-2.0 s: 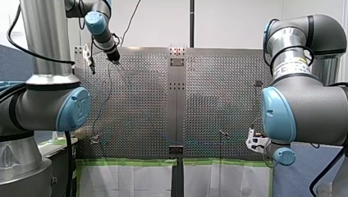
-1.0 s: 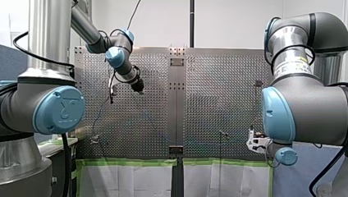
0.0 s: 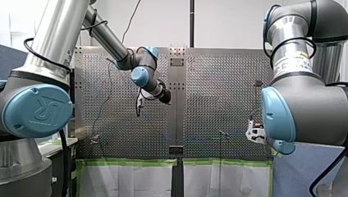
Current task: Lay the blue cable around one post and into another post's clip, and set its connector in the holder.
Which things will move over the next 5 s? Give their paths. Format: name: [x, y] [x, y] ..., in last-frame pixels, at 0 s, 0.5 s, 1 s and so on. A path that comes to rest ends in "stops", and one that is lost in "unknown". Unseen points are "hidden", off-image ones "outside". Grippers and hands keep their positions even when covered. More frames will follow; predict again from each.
robot's left gripper: [170, 100] [186, 98] [201, 103] [196, 115] [191, 133] [191, 140] [186, 148] [181, 160] [178, 169] [179, 155] [179, 148]

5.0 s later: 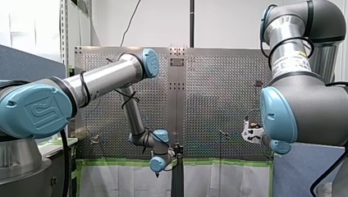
robot's left gripper: [179, 148] [177, 151] [178, 152] [181, 149] [182, 149] [183, 149] [185, 148] [190, 140] stops
robot's right gripper: [254, 129] [254, 129] [257, 130] [258, 130] [260, 130] [261, 130] [263, 128] [265, 127] [263, 125] [264, 131] [264, 132]

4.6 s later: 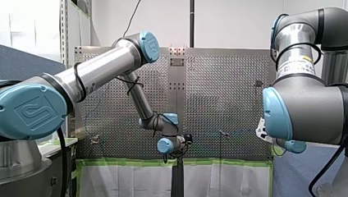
robot's left gripper: [191, 139] [191, 139] [190, 134] [190, 130] [191, 132] [192, 133] [191, 134] [194, 135] [197, 138] [202, 135] [212, 137]

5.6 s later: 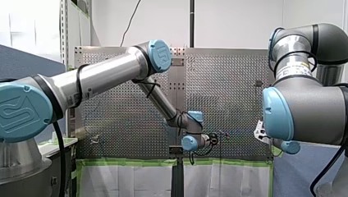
robot's left gripper: [216, 139] [216, 141] [215, 141] [213, 142] [210, 138] [213, 138] [214, 138] [212, 139] [211, 139] [210, 139] [208, 138]

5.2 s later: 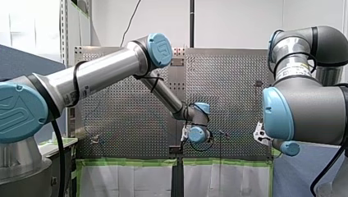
blue cable: [154, 115] [153, 115] [153, 116] [152, 116] [151, 117] [149, 118] [148, 119] stops
robot's left gripper: [209, 136] [212, 135] [212, 134] [212, 134] [214, 135] [214, 135] [212, 136] [206, 140] [201, 141] [201, 145] [201, 145]
robot's right gripper: [261, 134] [261, 134] [261, 134] [261, 134] [260, 137] [256, 136] [254, 127] [246, 126] [251, 132] [255, 134] [254, 135]

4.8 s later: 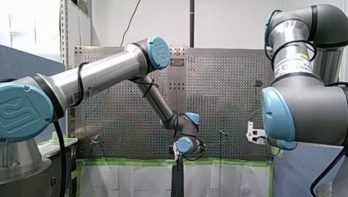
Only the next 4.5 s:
robot's left gripper: [201, 147] [201, 144] [201, 142] [201, 142] [203, 142] [205, 141] [206, 141] [207, 140] [210, 140] [212, 139]

